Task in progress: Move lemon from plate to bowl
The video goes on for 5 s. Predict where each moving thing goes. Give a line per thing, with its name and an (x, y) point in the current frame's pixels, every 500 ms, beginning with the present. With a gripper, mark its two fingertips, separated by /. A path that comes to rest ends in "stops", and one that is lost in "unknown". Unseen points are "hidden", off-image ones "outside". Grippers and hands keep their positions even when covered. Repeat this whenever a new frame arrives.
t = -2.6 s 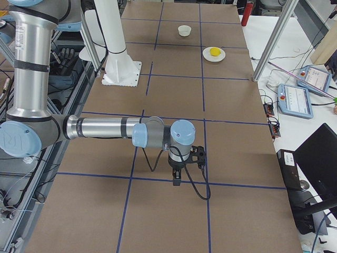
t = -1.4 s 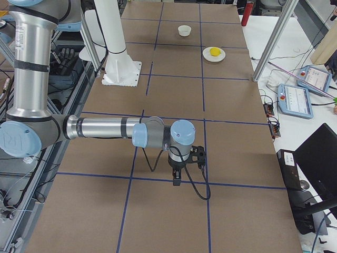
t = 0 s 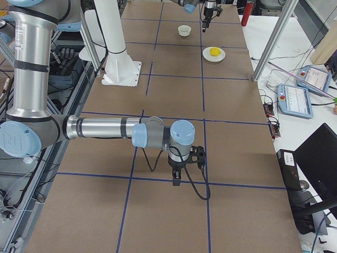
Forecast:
yellow lemon: (215, 52) (215, 52) (215, 52) (214, 49) (212, 44) (210, 39) (199, 30) (188, 24) (184, 23) (184, 25) (184, 27)
robot's left gripper: (207, 29)/(203, 33) (213, 40)/(211, 45) (215, 46)/(213, 51) (217, 49)/(214, 55) (216, 52)/(214, 57) (214, 46)/(213, 49) (200, 33)/(198, 36) (186, 24)/(185, 28) (184, 25)/(184, 29) (184, 28)/(183, 31) (185, 28)/(183, 32)

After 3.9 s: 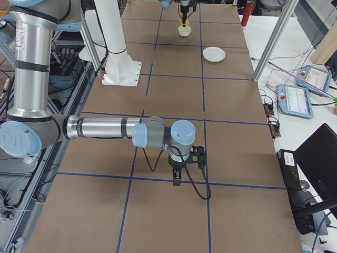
yellow lemon: (184, 23) (184, 25) (184, 27) (184, 29) stops
robot's left gripper: (184, 25)/(184, 28) (184, 28)/(183, 31) (184, 28)/(183, 32) (185, 27)/(183, 32) (183, 18)/(180, 23) outside/(181, 3) outside stops

